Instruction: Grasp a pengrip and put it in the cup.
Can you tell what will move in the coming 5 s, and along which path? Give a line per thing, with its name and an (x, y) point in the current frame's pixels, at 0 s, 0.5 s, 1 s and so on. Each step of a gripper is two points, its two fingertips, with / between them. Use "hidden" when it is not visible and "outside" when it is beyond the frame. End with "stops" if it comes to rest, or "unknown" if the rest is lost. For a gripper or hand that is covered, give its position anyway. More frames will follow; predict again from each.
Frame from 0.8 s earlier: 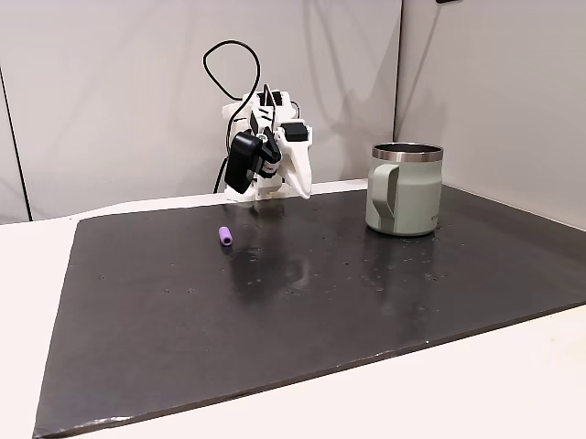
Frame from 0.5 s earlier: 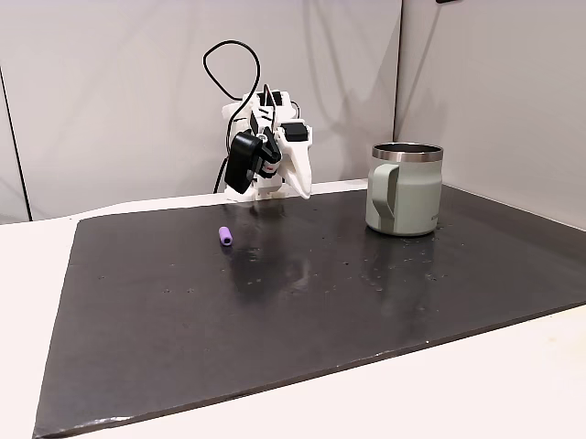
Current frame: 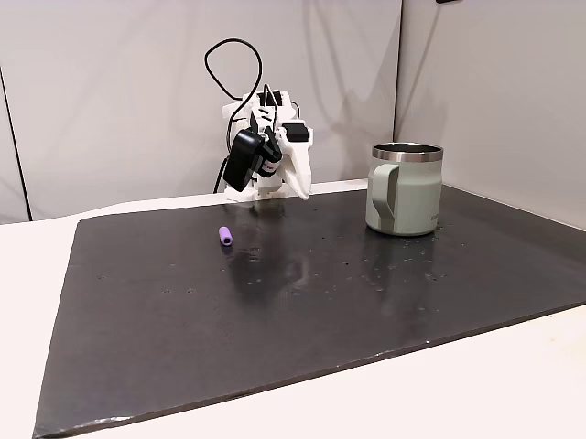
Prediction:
purple pen grip: (225, 236) (225, 236) (225, 236) (225, 236) (225, 236) (225, 236) (238, 209) (250, 182) (288, 152) (362, 123) (392, 122)
white robot gripper: (304, 199)/(308, 196) (290, 181)/(296, 177) (269, 171)/(278, 167) (239, 181)/(258, 176) (216, 199)/(249, 196) (202, 219)/(241, 216) (221, 200)/(250, 197) (240, 181)/(259, 179) (281, 156)/(295, 153) (356, 127)/(370, 124) (385, 125)/(398, 123)

